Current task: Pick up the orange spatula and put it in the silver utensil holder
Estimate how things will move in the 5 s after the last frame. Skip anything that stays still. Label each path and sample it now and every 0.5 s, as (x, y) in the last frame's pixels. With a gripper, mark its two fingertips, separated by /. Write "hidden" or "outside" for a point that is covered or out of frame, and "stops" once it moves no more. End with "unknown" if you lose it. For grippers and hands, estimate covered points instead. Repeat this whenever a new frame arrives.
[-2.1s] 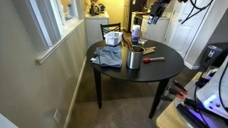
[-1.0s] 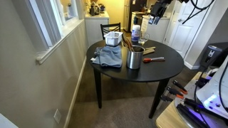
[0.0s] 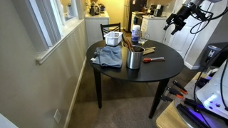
gripper: (172, 34)/(165, 30) (172, 43)/(164, 38) (170, 46)/(162, 41) (166, 49)/(159, 42) (161, 53)/(154, 47) (157, 57)/(150, 51) (157, 60)/(150, 55) (157, 63)/(150, 58) stops

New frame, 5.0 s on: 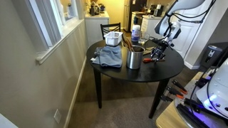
orange spatula: (153, 59) (153, 57) (152, 54) (151, 49) (149, 40) (147, 32) (143, 27) (137, 28) (131, 30) (130, 32) (132, 34)
gripper: (155, 62)/(151, 59) (154, 61)/(152, 60) (153, 59)/(151, 58) (150, 51)/(148, 50) (149, 39)/(148, 37) (148, 29)/(147, 28) (142, 27)/(142, 25) (136, 31)/(136, 29) (129, 30)/(129, 28) (128, 31)/(127, 29) (131, 32)/(131, 31)

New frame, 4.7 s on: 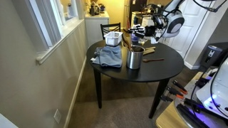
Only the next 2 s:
orange spatula: (130, 33) (132, 35) (134, 42) (136, 56) (135, 56)
gripper: (128, 32)/(128, 30) (132, 32)/(132, 31) (132, 36)/(132, 35) (134, 39)/(133, 35) (135, 39)/(133, 35)

